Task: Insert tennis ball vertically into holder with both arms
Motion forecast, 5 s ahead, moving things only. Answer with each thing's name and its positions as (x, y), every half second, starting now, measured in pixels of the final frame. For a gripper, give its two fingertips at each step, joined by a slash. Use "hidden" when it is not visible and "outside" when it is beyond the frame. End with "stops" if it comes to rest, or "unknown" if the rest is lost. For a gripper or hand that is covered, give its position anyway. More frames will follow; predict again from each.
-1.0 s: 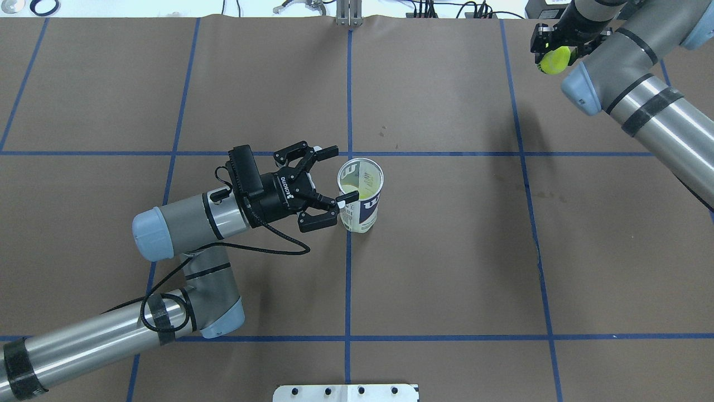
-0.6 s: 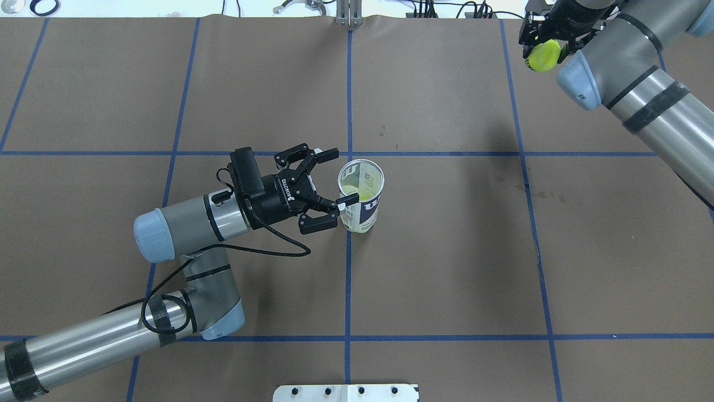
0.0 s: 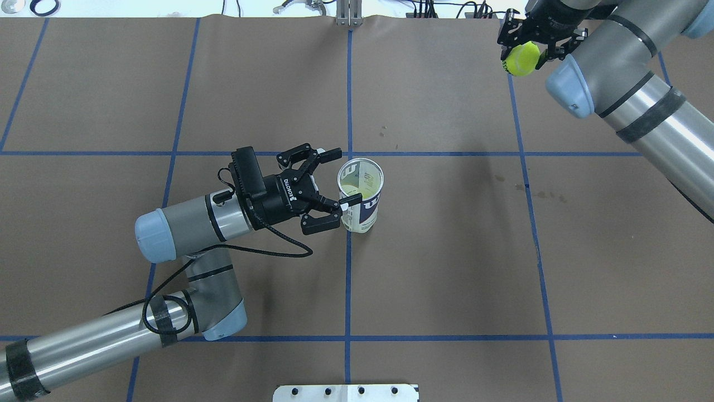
yellow tennis ball: (521, 58) (498, 71) (468, 91) (425, 120) (383, 150) (372, 162) (368, 168) (364, 182) (359, 198) stops
robot's right gripper: (503, 60)/(533, 67) (478, 71)/(510, 82) (444, 91)/(476, 106) (399, 117)/(432, 136) (361, 145)/(395, 164) (350, 160)/(384, 179) (347, 166)/(381, 185) (342, 164)/(386, 187) (339, 162)/(387, 187) (348, 153)/(396, 180) (391, 131)/(438, 156)

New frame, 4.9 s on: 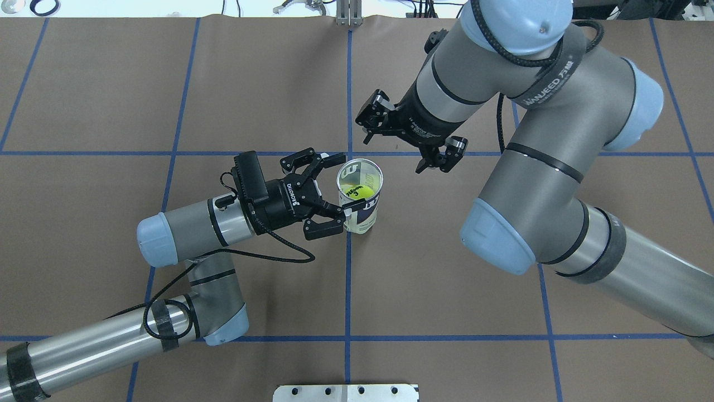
robot's left gripper: (344, 156)/(362, 199) (287, 129)/(308, 169) (187, 67)/(216, 89) (113, 76)/(149, 91) (59, 69)/(99, 77) outside/(15, 78) outside outside outside outside outside
robot's right gripper: (379, 137)/(426, 162) (435, 114)/(482, 135) (504, 87)/(551, 96) (574, 72)/(619, 73) (616, 74)/(659, 73) (657, 80)/(700, 77) (698, 86)/outside outside outside stops

